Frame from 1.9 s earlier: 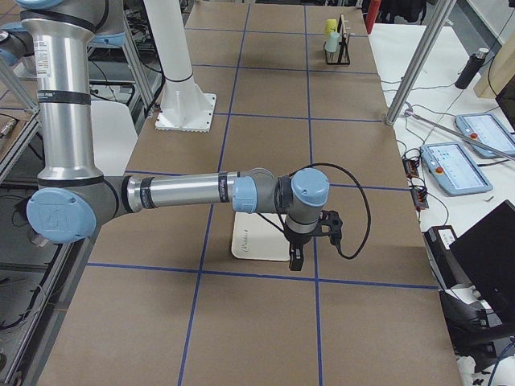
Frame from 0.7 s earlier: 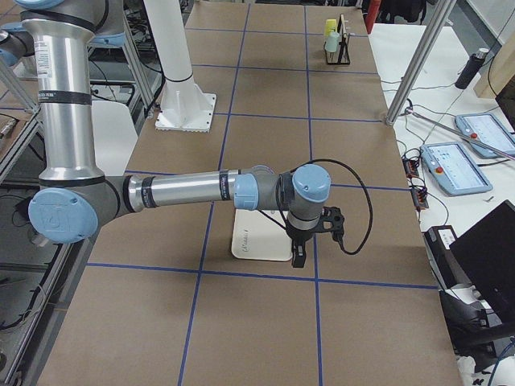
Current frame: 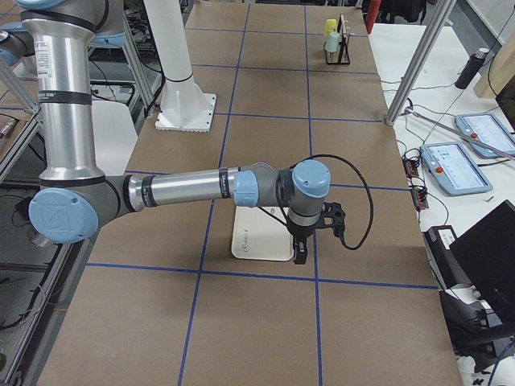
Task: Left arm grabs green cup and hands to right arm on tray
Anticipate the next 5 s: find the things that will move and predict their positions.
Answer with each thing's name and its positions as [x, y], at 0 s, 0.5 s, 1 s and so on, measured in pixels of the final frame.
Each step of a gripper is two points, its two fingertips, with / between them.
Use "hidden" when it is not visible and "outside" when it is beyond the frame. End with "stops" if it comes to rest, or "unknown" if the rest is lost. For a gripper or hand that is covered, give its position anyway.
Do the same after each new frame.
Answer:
robot's left gripper: outside [331, 5]/[334, 10] [332, 17]/[336, 24] [333, 25]/[336, 33] [332, 30]/[335, 39] [331, 33]/[334, 42] [332, 36]/[334, 45] [332, 36]/[335, 45] [333, 37]/[335, 45] [334, 37]/[336, 45] [336, 35]/[338, 42]
robot's right gripper: [295, 233]/[297, 261] [300, 222]/[303, 249] [325, 209]/[332, 234] [347, 193]/[353, 216] [355, 184]/[359, 207] [358, 174]/[362, 197] [362, 163]/[365, 186] [365, 152]/[365, 175] [366, 145]/[363, 169] [366, 138]/[363, 162] [366, 137]/[363, 161]

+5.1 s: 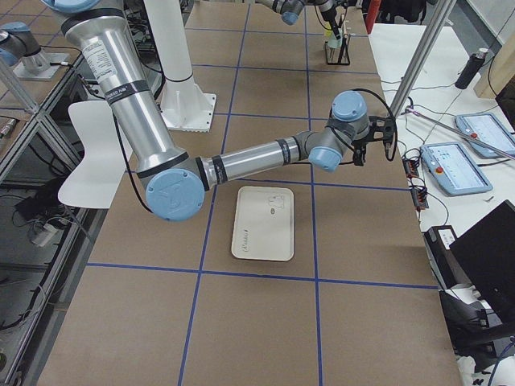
pale green cup: [334, 39] [335, 35] [336, 31] [337, 27] [340, 21] [341, 16] [339, 10] [332, 13] [325, 17] [315, 22] [304, 27]
robot's left gripper: [337, 33]/[339, 40] [340, 28]/[342, 34] [339, 28]/[340, 34] [340, 21]/[341, 27] [342, 14]/[345, 19] [344, 11]/[346, 16] [342, 3]/[344, 8] outside [327, 11]/[334, 8] [313, 26]/[322, 19] [302, 31]/[313, 22]
robot's right gripper: [366, 137]/[363, 161] [362, 132]/[359, 156] [355, 123]/[353, 147] [348, 101]/[348, 127] [345, 96]/[346, 121] [333, 109]/[337, 134] [320, 115]/[323, 139] [314, 104]/[315, 128] [308, 92]/[307, 115] [295, 81]/[294, 102] [290, 72]/[289, 92]

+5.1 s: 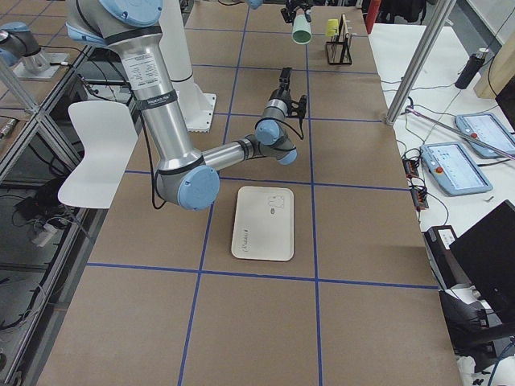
pale green cup: [302, 29] [297, 33] [292, 37] [287, 41] [288, 44] [289, 47] [288, 50] [285, 51] stops
robot's left gripper: [299, 32]/[310, 24] [290, 36]/[302, 29] [288, 37]/[301, 31] [284, 43]/[297, 37] [284, 47]/[297, 42] [286, 51]/[299, 46] [285, 52]/[299, 47] [281, 55]/[295, 50] stops
robot's right gripper: [290, 70]/[289, 90] [289, 63]/[288, 82] [286, 59]/[285, 78] [287, 59]/[285, 77] [287, 59]/[286, 77] [287, 59]/[286, 77] [287, 60]/[286, 77] [287, 61]/[286, 78] [287, 61]/[286, 78] [287, 61]/[286, 76] [288, 59]/[287, 72]

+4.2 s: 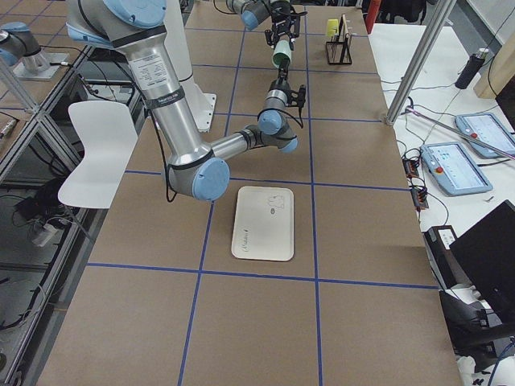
pale green cup: [282, 53] [282, 53] [282, 54] [282, 54] [283, 53] [283, 53] [284, 52] [285, 54] [291, 59] [310, 73] [330, 89]
robot's right gripper: [287, 61]/[286, 78] [287, 60]/[287, 74] [288, 59]/[287, 71] [288, 58]/[287, 70] [288, 59]/[288, 68] [288, 60]/[288, 67] [289, 62]/[288, 64] [289, 64]/[289, 65] [293, 69]/[293, 70] [311, 82]/[311, 84] [331, 98]/[331, 99]

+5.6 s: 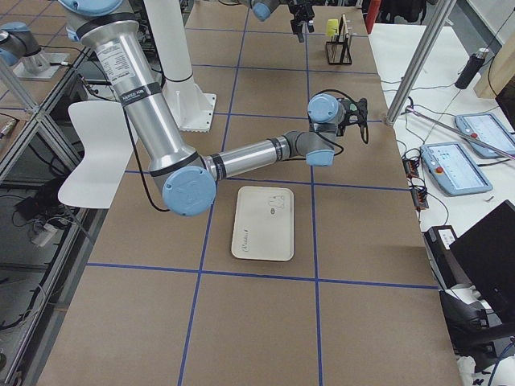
pale green cup: [341, 112] [326, 133] [312, 155] [298, 176] [286, 193] [281, 200] [276, 206] [273, 211] stops
robot's left gripper: [304, 43]/[313, 34] [322, 24]/[326, 21] [327, 6]/[327, 10] outside/[315, 4] outside/[306, 0] outside/[301, 2] outside/[300, 3] outside/[301, 4] outside/[301, 4] outside/[301, 4] outside/[295, 5]
robot's right gripper: [345, 120]/[345, 122] [337, 141]/[337, 142] [319, 159]/[319, 160] [299, 184]/[299, 185] [290, 200]/[290, 201] [283, 213]/[284, 214] [278, 212]/[278, 214] [276, 220]/[276, 221] [273, 210]/[275, 222] [277, 195]/[279, 218] [296, 184]/[299, 207]

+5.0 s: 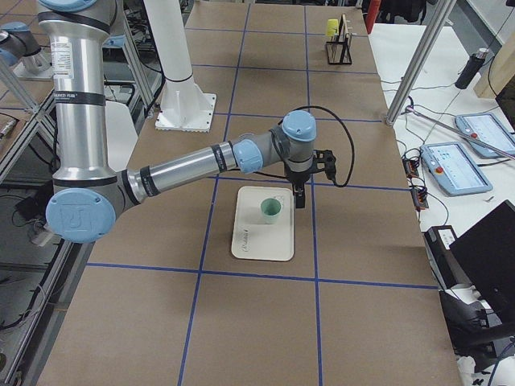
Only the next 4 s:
robot's left gripper: outside/[296, 5] outside/[288, 2] outside stops
robot's right gripper: [295, 184]/[298, 207] [303, 186]/[310, 211] [290, 208]/[296, 235] [279, 233]/[283, 262] [279, 236]/[281, 265] [279, 236]/[281, 265] [281, 238]/[282, 267] [284, 243]/[287, 272] [284, 244]/[287, 272]

